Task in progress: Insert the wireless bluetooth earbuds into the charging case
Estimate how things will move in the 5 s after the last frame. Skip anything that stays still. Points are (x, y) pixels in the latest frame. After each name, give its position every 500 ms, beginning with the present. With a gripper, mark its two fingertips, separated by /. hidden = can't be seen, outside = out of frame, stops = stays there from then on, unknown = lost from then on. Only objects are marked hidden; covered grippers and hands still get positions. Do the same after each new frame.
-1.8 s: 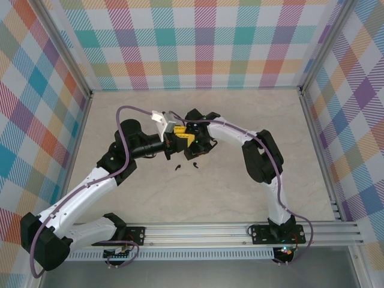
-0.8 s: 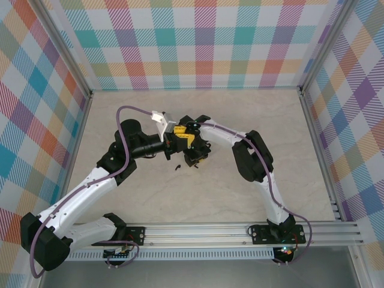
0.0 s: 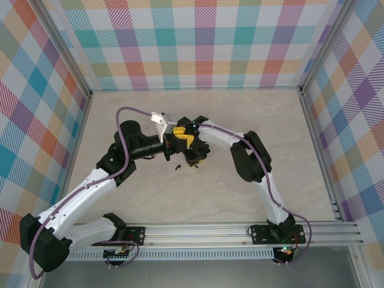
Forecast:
black charging case: (191, 130) (191, 130) (192, 130) (192, 131) (193, 130) (194, 128) (198, 126) (202, 127) stops
first black earbud: (196, 165) (199, 163) (209, 158) (217, 151) (218, 139) (216, 127) (213, 121) (206, 120) (204, 120) stops
robot's left gripper: (191, 134)/(192, 137) (191, 134)/(192, 137) (191, 133)/(193, 136) (191, 135)/(194, 137) (192, 135)/(195, 136) (194, 132)/(197, 133) (198, 130)/(200, 131) (201, 130)/(203, 132) stops
robot's right gripper: (193, 165)/(197, 163) (197, 162)/(200, 161) (212, 155)/(215, 156) (217, 150)/(221, 151) (217, 136)/(220, 138) (216, 123)/(219, 125) (214, 116)/(216, 116) (205, 116)/(207, 116) (203, 117)/(206, 116) (202, 118)/(204, 117) (201, 119)/(203, 119)

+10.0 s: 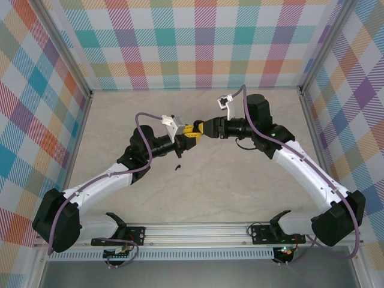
black charging case: (199, 127) (199, 128) (199, 128) (200, 129) (200, 128) (197, 127) (191, 127) (186, 127) stops
first black earbud: (202, 125) (202, 125) (202, 125) (203, 126) (202, 126) (200, 125) (194, 124) (189, 123) stops
second black earbud: (178, 167) (178, 167) (178, 167) (178, 167) (178, 167) (178, 167) (178, 167) (178, 167) (178, 167) (179, 167) (187, 164)
robot's left gripper: (198, 131)/(200, 134) (198, 131)/(200, 134) (198, 131)/(200, 134) (199, 132)/(201, 136) (199, 133)/(201, 136) (197, 132)/(200, 135) (189, 130)/(192, 133) (185, 130)/(187, 133) stops
robot's right gripper: (200, 126)/(205, 125) (203, 128)/(209, 126) (205, 128)/(211, 127) (204, 127)/(209, 126) (202, 128)/(209, 127) (215, 124)/(223, 124) (204, 142)/(212, 143) (184, 155)/(192, 156) (177, 164)/(186, 163) (178, 167)/(185, 165) (185, 164)/(190, 162)

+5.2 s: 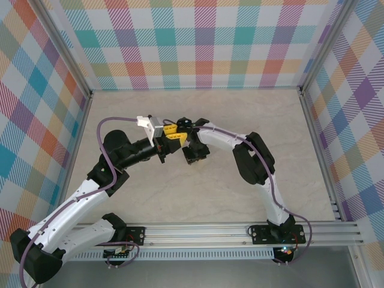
black charging case: (184, 126) (185, 126) (186, 126) (186, 126) (186, 126) (186, 126) (186, 126) (186, 125) (189, 125) (190, 123) (191, 121)
first black earbud: (187, 122) (188, 123) (189, 123) (189, 123) (189, 123) (189, 123) (189, 123) (189, 122) (192, 122) (193, 120) (194, 118)
second black earbud: (191, 163) (197, 162) (200, 161) (200, 161) (200, 161) (201, 161) (203, 161) (206, 158) (214, 150) (217, 136) (215, 125)
robot's left gripper: (183, 130)/(186, 134) (185, 131)/(187, 134) (185, 131)/(187, 134) (185, 131)/(187, 134) (185, 131)/(187, 134) (185, 131)/(187, 134) (185, 130)/(187, 134) (185, 129)/(187, 132) (189, 128)/(191, 130) (188, 125)/(191, 127) (190, 124)/(192, 126)
robot's right gripper: (192, 162)/(198, 160) (201, 161)/(207, 158) (197, 156)/(206, 156) (198, 159)/(205, 160) (197, 160)/(203, 161) (198, 160)/(203, 161) (200, 160)/(204, 160) (205, 157)/(208, 158) (215, 149)/(217, 150) (217, 131)/(219, 132) (215, 120)/(217, 121)

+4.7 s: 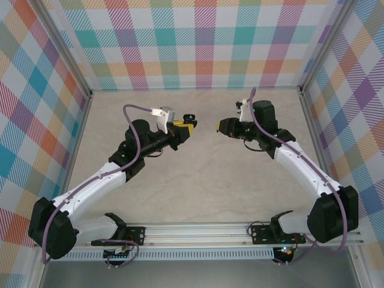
black charging case: (190, 121) (193, 121) (196, 122) (198, 123) (200, 124) (200, 123) (199, 122) stops
first black earbud: (193, 118) (196, 118) (199, 118) (201, 119) (202, 121) (202, 121) hidden hidden hidden hidden (199, 119)
second black earbud: (217, 129) (214, 123) (210, 117) (207, 116) (204, 117) (201, 118) (200, 119) (200, 120) (198, 120) (197, 120) (195, 120)
robot's left gripper: (188, 124)/(191, 126) (191, 124)/(194, 126) (195, 125)/(197, 127) (198, 128)/(200, 130) (200, 128)/(202, 130) (199, 127)/(201, 129) (198, 125)/(200, 127) stops
robot's right gripper: (217, 126)/(220, 126) (214, 117)/(216, 118) (211, 113)/(213, 113) (204, 113)/(206, 113) (202, 115)/(204, 114) (201, 116)/(203, 115) (201, 116)/(202, 116) (200, 117)/(202, 116) (200, 118)/(202, 118) (199, 119)/(204, 118) (201, 120)/(206, 119)

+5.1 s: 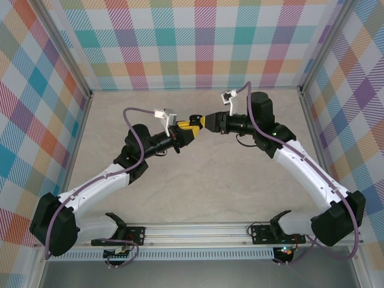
black charging case: (196, 122) (197, 124) (199, 125) (203, 127) (205, 127) (205, 128) (204, 128) (195, 130) (190, 138) (187, 141) (186, 140)
first black earbud: (199, 119) (200, 121) (202, 122) (207, 124) (209, 124) hidden hidden hidden hidden hidden hidden
second black earbud: (194, 119) (194, 121) (196, 122) (201, 123) (203, 123) hidden hidden hidden hidden hidden hidden
robot's left gripper: (196, 126)/(198, 128) (196, 127)/(198, 129) (198, 129)/(200, 131) (203, 131)/(204, 133) (205, 131)/(206, 134) (205, 130)/(206, 133) (203, 130)/(205, 131) (193, 132)/(196, 132) (187, 142)/(189, 141) (185, 143)/(187, 142) (180, 144)/(190, 139)
robot's right gripper: (202, 120)/(206, 119) (205, 117)/(211, 116) (216, 119)/(219, 120) (208, 125)/(210, 125) (207, 124)/(209, 124) (208, 122)/(210, 122) (220, 124)/(224, 125) (225, 127)/(230, 127) stops

